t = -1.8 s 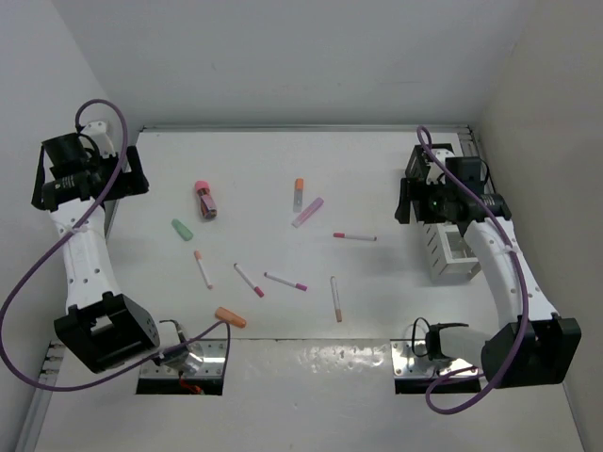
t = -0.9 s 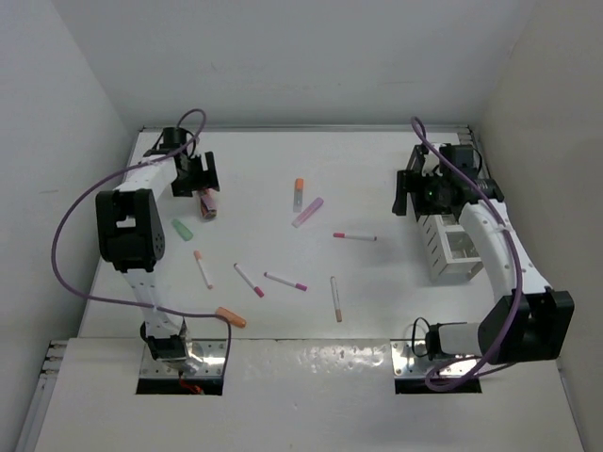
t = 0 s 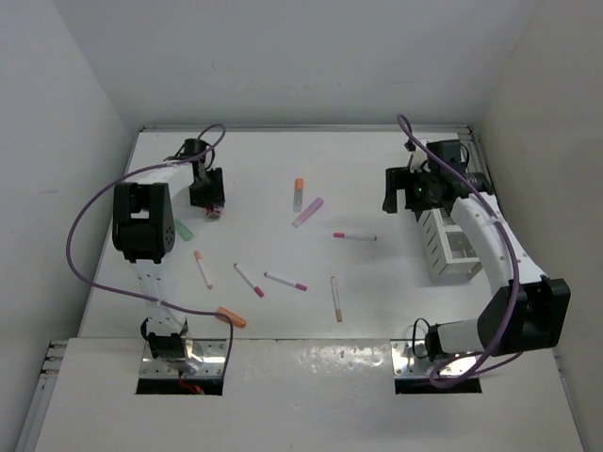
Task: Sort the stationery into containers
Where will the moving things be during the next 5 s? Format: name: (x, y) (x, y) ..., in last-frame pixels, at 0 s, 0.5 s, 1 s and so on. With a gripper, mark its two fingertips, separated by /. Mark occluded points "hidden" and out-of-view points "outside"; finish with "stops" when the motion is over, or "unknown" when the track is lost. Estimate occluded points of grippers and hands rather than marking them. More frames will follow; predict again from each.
pink-capped clear tube: (209, 201) (257, 183) (298, 169) (300, 171) (301, 170) (374, 151) (437, 132) (443, 142) (440, 157) (438, 160) hidden
robot's left gripper: (208, 207)/(223, 205) (247, 157)/(256, 163) (303, 174)/(304, 185) (306, 176)/(306, 189) (306, 175)/(307, 187) (274, 149)/(288, 162) (248, 143)/(272, 155) (244, 149)/(268, 160) (244, 154)/(268, 164) (265, 167)/(286, 176) (291, 190)/(304, 195)
robot's right gripper: (385, 207)/(417, 203) (381, 159)/(409, 158) (311, 165)/(329, 151) (299, 166)/(315, 156) (300, 156)/(306, 153) (369, 129)/(380, 129) (446, 109)/(461, 111) (444, 125)/(458, 127) (439, 135)/(456, 138) (431, 129)/(454, 133) (419, 167)/(442, 170)

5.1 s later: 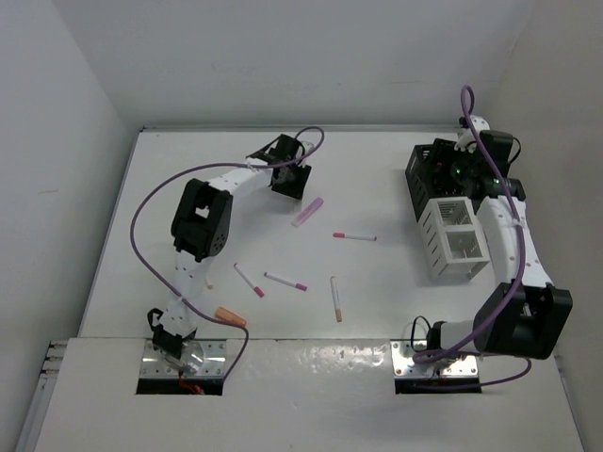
orange-capped highlighter: (298, 195) (297, 189) (310, 182) (324, 174) (327, 178) (394, 185) (460, 229) (465, 241) (463, 245) stops
robot's left gripper: (290, 193)/(302, 198) (291, 194)/(297, 196) (305, 152)/(310, 154) (323, 170)/(328, 172) (324, 176)/(329, 179) (274, 155)/(301, 164) (273, 161)/(299, 172) (279, 175)/(301, 189) (306, 215)/(316, 227) (302, 213)/(311, 223) (303, 218)/(308, 222)
robot's right gripper: (417, 170)/(440, 173) (402, 176)/(423, 177) (341, 150)/(362, 151) (326, 149)/(342, 154) (329, 157)/(333, 158) (420, 157)/(425, 157) (459, 214)/(465, 214) (461, 220)/(477, 221) (451, 211)/(475, 214) (445, 206)/(467, 210) (413, 199)/(430, 203)

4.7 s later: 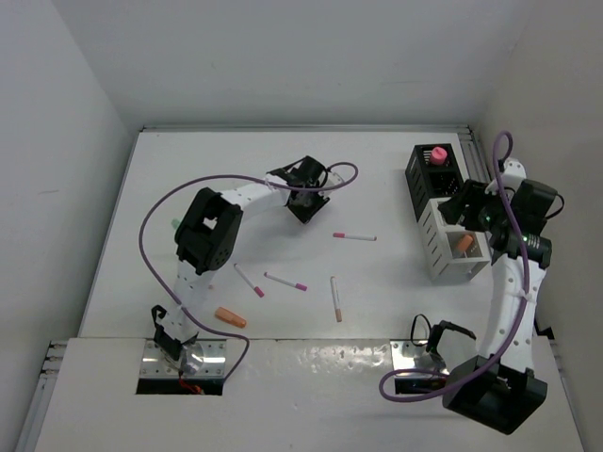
purple highlighter: hidden hidden (334, 182) (335, 181) (375, 190) (452, 214) (461, 238) (461, 247) stops
robot's left gripper: (303, 215)/(308, 220) (306, 210)/(311, 214) (324, 186)/(329, 190) (330, 183)/(335, 187) (301, 170)/(322, 187) (269, 175)/(291, 186) (242, 183)/(266, 194) (202, 207)/(218, 223) (193, 216)/(200, 234) (172, 225)/(193, 230) (176, 236)/(196, 232)
robot's right gripper: (441, 205)/(462, 209) (393, 192)/(409, 198) (345, 160)/(361, 167) (338, 165)/(347, 170) (373, 170)/(377, 171) (464, 202)/(469, 203) (464, 223)/(470, 224) (446, 235)/(470, 238) (442, 213)/(463, 218) (435, 212)/(456, 218) (436, 213)/(457, 217)

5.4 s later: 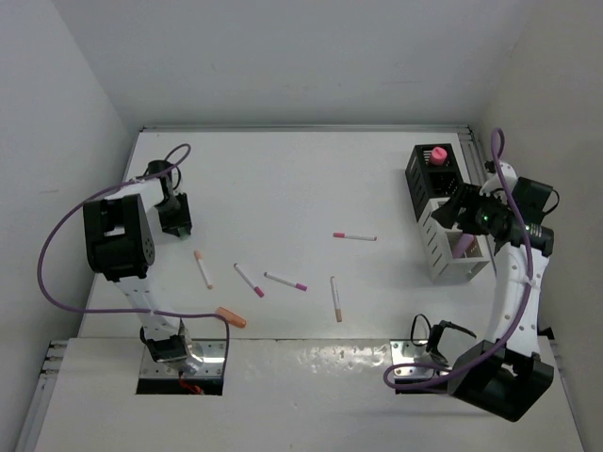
green correction tape: (181, 229) (241, 189) (301, 159) (321, 172) (342, 173) (428, 183) (456, 208) (454, 215) stops
orange correction tape: (231, 317) (231, 317) (231, 317) (231, 317) (231, 317) (231, 317) (231, 317) (231, 317) (231, 317) (233, 316) (248, 296)
robot's left gripper: (181, 235)/(190, 233) (228, 186)/(233, 186) (297, 167)/(301, 172) (316, 179)/(320, 185) (309, 169)/(323, 189) (267, 165)/(289, 183) (251, 192)/(269, 209) (236, 240)/(236, 265) (229, 287)/(222, 308) (230, 301)/(220, 323) (233, 299)/(231, 308)
robot's right gripper: (433, 213)/(455, 217) (389, 189)/(406, 190) (334, 150)/(352, 153) (318, 156)/(332, 158) (323, 161)/(326, 162) (451, 167)/(454, 168) (461, 191)/(465, 192) (449, 195)/(467, 199) (438, 197)/(455, 201) (436, 202)/(453, 206) (427, 202)/(442, 206)

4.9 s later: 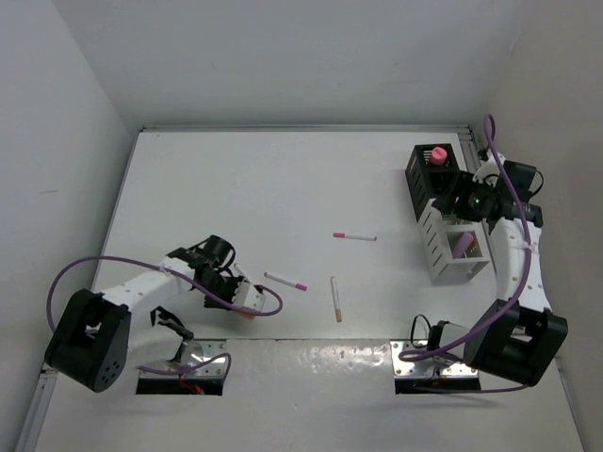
orange correction tape: (239, 312) (284, 226) (321, 174) (322, 171) (333, 170) (440, 190) (456, 211) (452, 217) stops
robot's left gripper: (233, 301)/(230, 309) (269, 231)/(271, 240) (310, 181)/(316, 185) (316, 176)/(322, 181) (314, 173)/(330, 187) (276, 180)/(298, 200) (274, 187)/(294, 209) (317, 208)/(325, 223) (341, 221)/(344, 232) (344, 234)/(345, 239) (347, 240)/(348, 245)
robot's right gripper: (434, 203)/(449, 207) (372, 184)/(388, 183) (337, 149)/(351, 155) (320, 159)/(330, 163) (331, 161)/(333, 161) (454, 177)/(457, 178) (460, 203)/(462, 204) (453, 202)/(468, 205) (445, 200)/(456, 199) (438, 202)/(448, 200) (428, 200)/(438, 196)

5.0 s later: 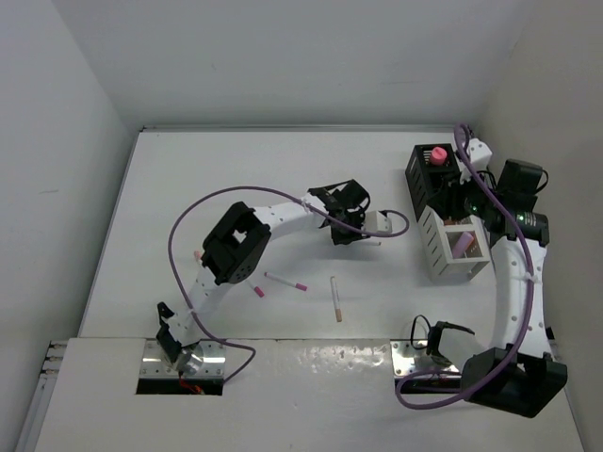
pink-capped white marker: (359, 243) (357, 243) (348, 240) (351, 246) (352, 248) (351, 247) (406, 195) (449, 166) (452, 175) (451, 188) (451, 191)
robot's left gripper: (348, 240)/(348, 245) (344, 244)/(344, 245) (335, 245)/(336, 246) (341, 252)/(341, 252) (343, 252)/(343, 252) (340, 250)/(342, 251) (300, 191)/(308, 192) (296, 188)/(305, 192) (290, 192)/(302, 198) (288, 207)/(298, 221) (324, 259)/(318, 270)
robot's right gripper: (428, 200)/(438, 196) (426, 200)/(438, 193) (403, 233)/(415, 217) (364, 270)/(362, 247) (346, 258)/(343, 247) (341, 248)/(341, 247) (396, 176)/(398, 174) (455, 151)/(457, 152) (459, 156)/(461, 156) (445, 156)/(462, 160) (456, 157)/(471, 159)

